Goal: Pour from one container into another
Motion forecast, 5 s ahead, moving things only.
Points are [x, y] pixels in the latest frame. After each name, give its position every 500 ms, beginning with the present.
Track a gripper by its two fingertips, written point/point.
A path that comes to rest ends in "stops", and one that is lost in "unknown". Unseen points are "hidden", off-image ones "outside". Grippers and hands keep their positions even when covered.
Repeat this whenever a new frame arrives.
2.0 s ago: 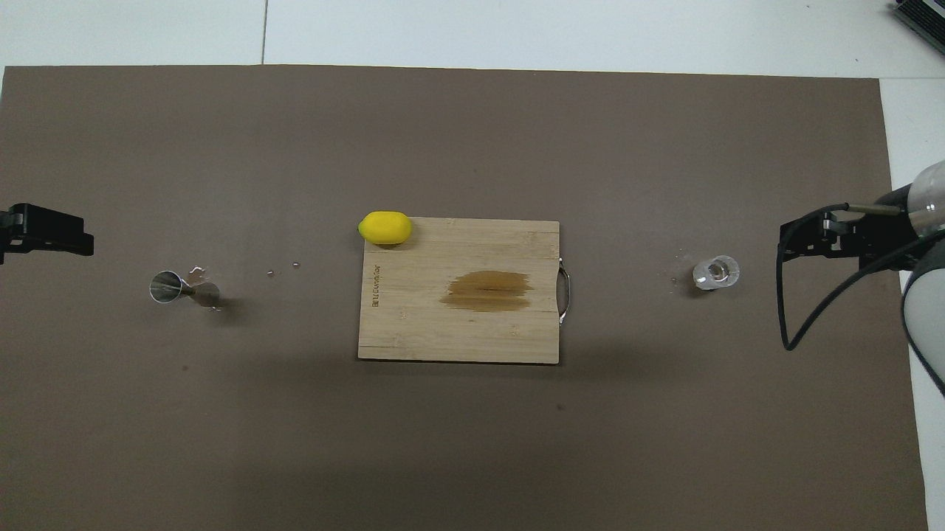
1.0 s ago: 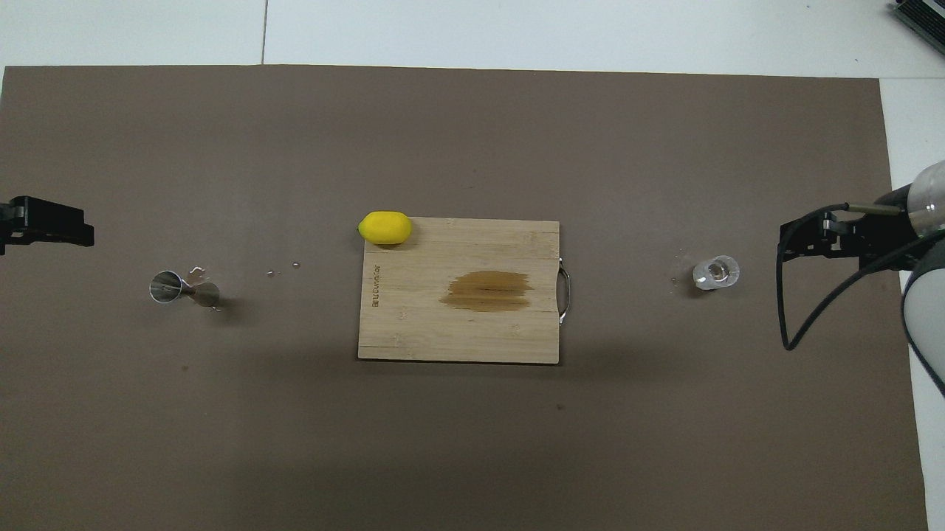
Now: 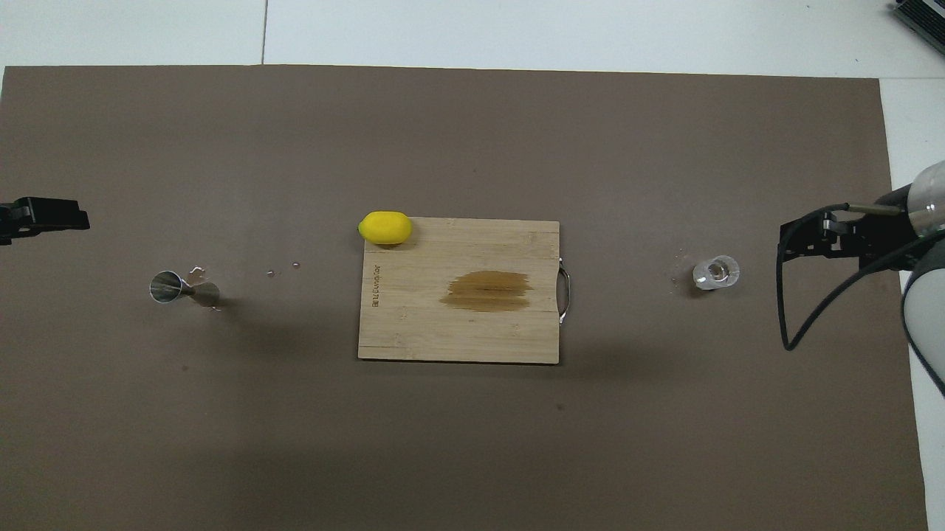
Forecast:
robot's left gripper: [78, 218]/[5, 233] [79, 190]/[13, 209] [98, 197]/[34, 216] [143, 237]/[79, 251] [152, 233]/[103, 252] [130, 243]/[98, 249] [143, 261]/[132, 243] [145, 282]/[143, 242] [156, 303]/[156, 253] [163, 311]/[163, 259] [172, 313]/[167, 260]

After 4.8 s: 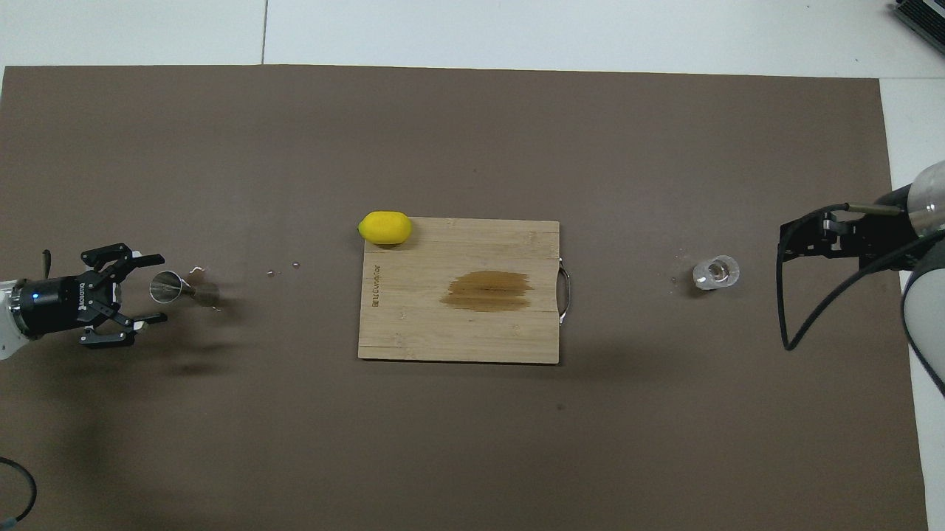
metal jigger: [183, 289] [183, 289] [183, 289] [183, 289] [183, 289] [185, 288] [205, 283] [281, 281] [360, 280] [445, 279] [503, 288]
robot's left gripper: [163, 313]/[161, 259] [177, 314]/[171, 261] [176, 309]/[169, 255] [176, 307]/[170, 258] [177, 301]/[172, 263] [181, 297]/[177, 267] [204, 293]/[203, 261] [288, 291]/[291, 259] [369, 294]/[372, 261] [454, 290]/[452, 258] [524, 298]/[516, 267]

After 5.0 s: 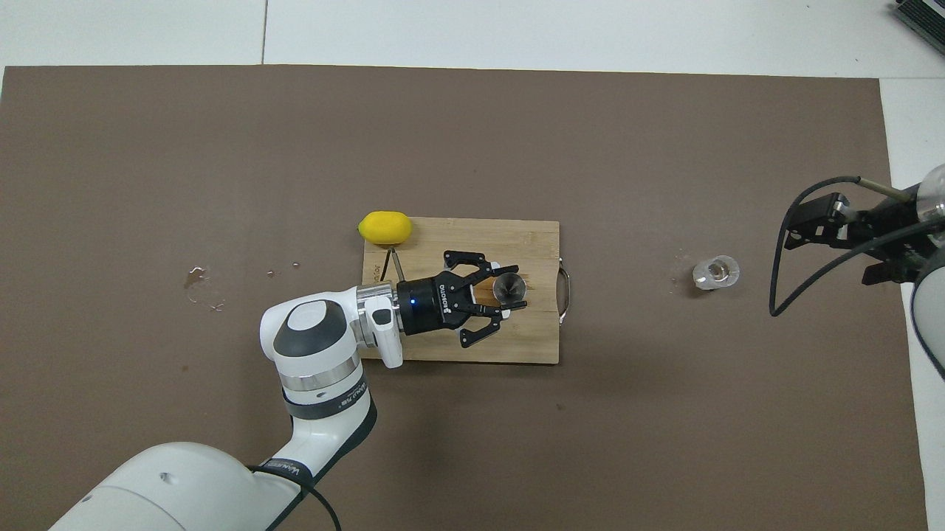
small clear glass: [716, 273] [716, 273] [716, 273] [716, 273] [716, 273] [716, 273] [716, 273] [712, 268] [681, 256] [622, 246] [566, 246]
robot's left gripper: [525, 298]/[518, 267] [519, 291]/[511, 260] [515, 298]/[503, 253] [482, 288]/[465, 232] [381, 305]/[374, 246] [267, 331]/[273, 274] [152, 335]/[175, 279] [77, 311]/[107, 248] [80, 315]/[101, 251] [38, 301]/[22, 245] [69, 261]/[5, 240]
robot's right gripper: [865, 274]/[792, 241] [831, 280]/[789, 219] [802, 284]/[780, 224] [766, 296]/[755, 242] [752, 306]/[745, 256] [727, 306]/[725, 257] [712, 300]/[711, 256] [708, 287]/[708, 260] [680, 270]/[679, 241] [618, 263]/[617, 233] [569, 265]/[568, 234]

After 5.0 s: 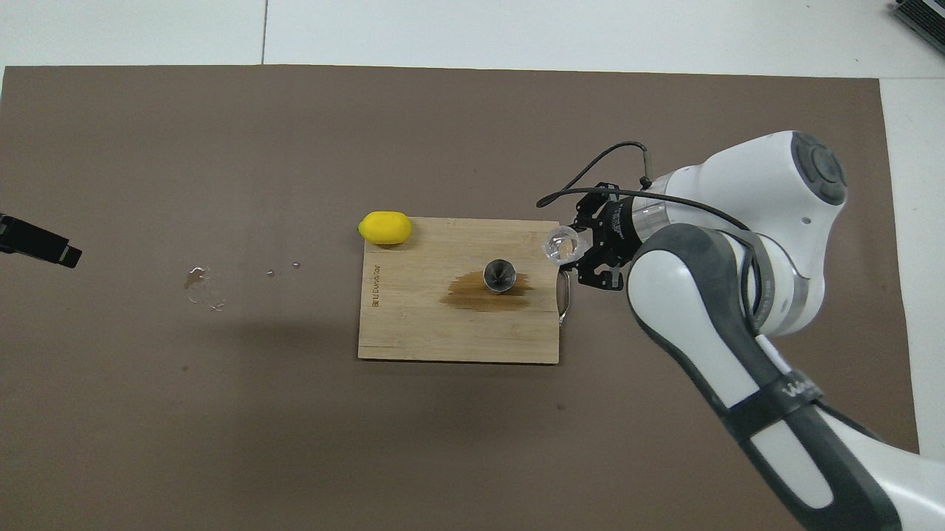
small clear glass: [561, 246] [527, 254] [520, 261] [516, 266] [515, 267] [515, 266] [522, 259] [547, 248] [611, 250] [665, 258] [690, 275]
robot's left gripper: [69, 256]/[3, 239] [109, 249]/[40, 235] [105, 246]/[34, 233] [99, 223]/[25, 215] [91, 246]/[14, 241] [107, 265]/[28, 259] [108, 260]/[29, 255] [109, 254]/[31, 248] [108, 253]/[29, 249] [100, 247]/[17, 248] [98, 244]/[15, 248]
robot's right gripper: [565, 265]/[564, 234] [534, 270]/[532, 239] [533, 275]/[526, 244] [537, 277]/[527, 247] [537, 274]/[528, 243] [535, 276]/[526, 245] [535, 274]/[528, 243] [551, 265]/[546, 233] [606, 260]/[603, 230] [668, 275]/[665, 247] [684, 289]/[679, 262]

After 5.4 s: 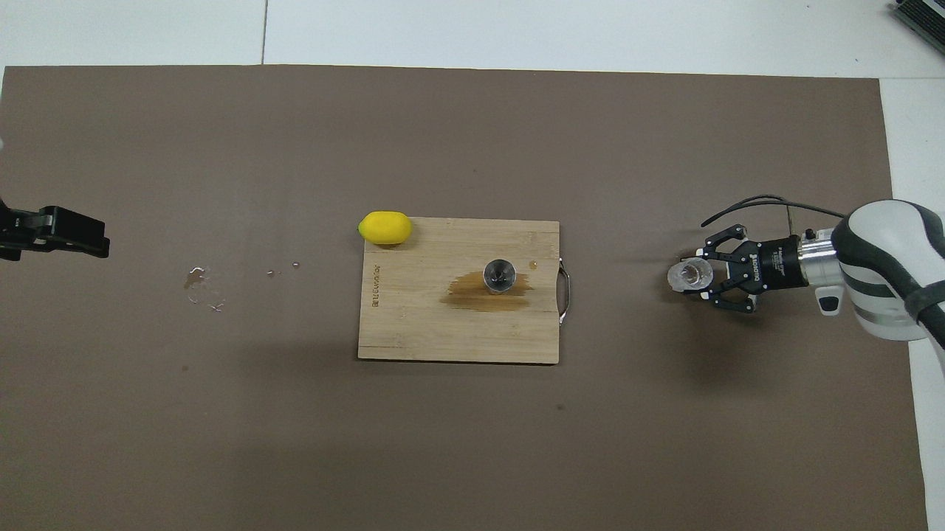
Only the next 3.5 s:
robot's right gripper: [685, 289]/[682, 262] [698, 299]/[693, 249] [717, 297]/[709, 242] [705, 313]/[666, 276] [734, 273]/[676, 254] [830, 229]/[755, 211] [857, 250]/[776, 239] [841, 257]/[761, 248]

